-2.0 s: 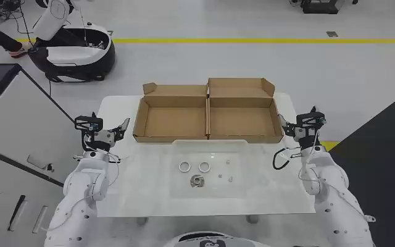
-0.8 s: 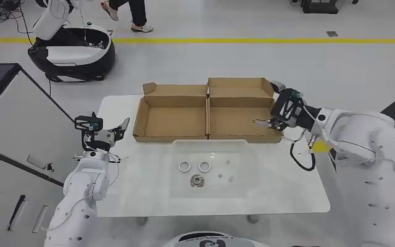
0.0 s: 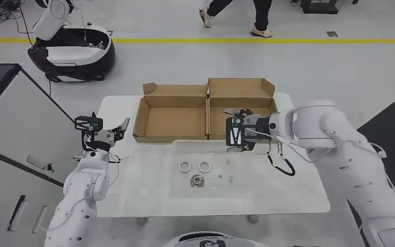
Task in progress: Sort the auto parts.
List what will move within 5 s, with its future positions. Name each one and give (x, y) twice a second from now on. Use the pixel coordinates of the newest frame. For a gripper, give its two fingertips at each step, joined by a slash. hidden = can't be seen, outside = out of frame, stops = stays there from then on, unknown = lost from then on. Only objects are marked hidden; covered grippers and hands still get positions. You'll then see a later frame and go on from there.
robot's right gripper: (228, 152)/(228, 108) (235, 163)/(226, 122) (243, 171)/(231, 132) (240, 182)/(227, 145) (239, 181)/(228, 145) (239, 180)/(228, 145) (238, 182)/(228, 146) (235, 178)/(231, 157) (234, 182)/(230, 164) (233, 184)/(229, 166) (232, 187)/(229, 169)

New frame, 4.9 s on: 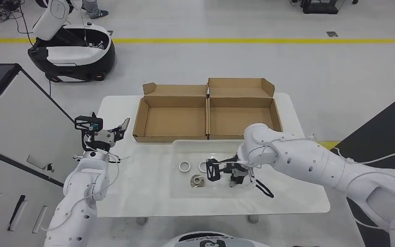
small silver bolt: (230, 179) (230, 179) (231, 180) (231, 180) (226, 174) (223, 164) (223, 152) (224, 137) (230, 129) (237, 132) (238, 133)
robot's right gripper: (232, 186)/(229, 168) (232, 186)/(230, 170) (233, 183)/(231, 173) (232, 177)/(232, 176) (228, 170)/(228, 170) (223, 159)/(223, 159) (229, 147)/(228, 146) (224, 134)/(224, 133) (231, 124)/(231, 123) (240, 129)/(240, 129) (240, 129)/(240, 129)

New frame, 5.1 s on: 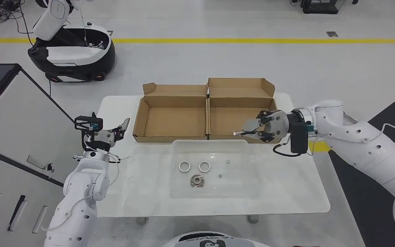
small silver bolt: (238, 133) (238, 133) (240, 132) (255, 132) (270, 132) (306, 136) (286, 141) (243, 151) (235, 146) (249, 123) (217, 132)
robot's right gripper: (240, 129)/(240, 129) (240, 129)/(240, 129) (238, 127)/(237, 127) (247, 125)/(247, 124) (272, 126)/(273, 125) (304, 127)/(304, 126) (324, 124)/(324, 123) (234, 145)/(234, 144) (249, 138)/(249, 137) (265, 112)/(265, 111) (205, 130)/(205, 129)

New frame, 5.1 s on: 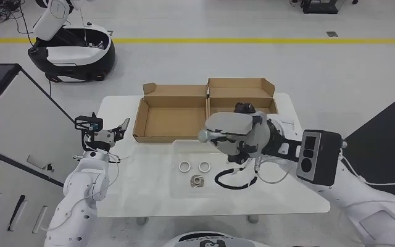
small silver bolt: (208, 135) (242, 133) (246, 112) (242, 88) (238, 63) (214, 50) hidden hidden hidden hidden hidden
robot's right gripper: (212, 129)/(212, 128) (249, 125)/(250, 124) (249, 125)/(249, 124) (234, 102)/(234, 101) (241, 62)/(241, 62) (213, 41)/(214, 40) (220, 84)/(220, 84) (238, 94)/(238, 94) (243, 105)/(243, 105) (252, 112)/(251, 112) (249, 118)/(249, 118)

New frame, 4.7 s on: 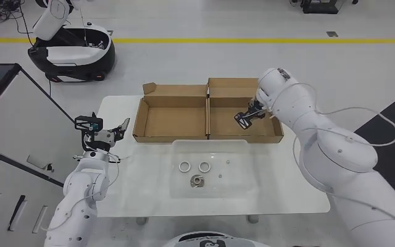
robot's right gripper: (252, 116)/(252, 116) (248, 119)/(248, 119) (249, 123)/(247, 118) (251, 124)/(244, 110) (249, 120)/(237, 92) (240, 114)/(228, 84) (232, 120)/(219, 88) (233, 129)/(221, 94) (228, 134)/(211, 97) (222, 164)/(210, 122) (222, 170)/(215, 129)

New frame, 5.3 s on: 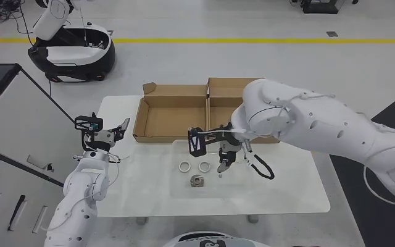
robot's right gripper: (221, 173)/(215, 132) (231, 185)/(232, 148) (228, 195)/(231, 158) (229, 188)/(230, 153) (224, 183)/(225, 165) (222, 184)/(224, 169) (221, 182)/(222, 168) (219, 180)/(221, 167) (219, 179)/(221, 168) (220, 176)/(221, 171) (216, 174)/(216, 174)

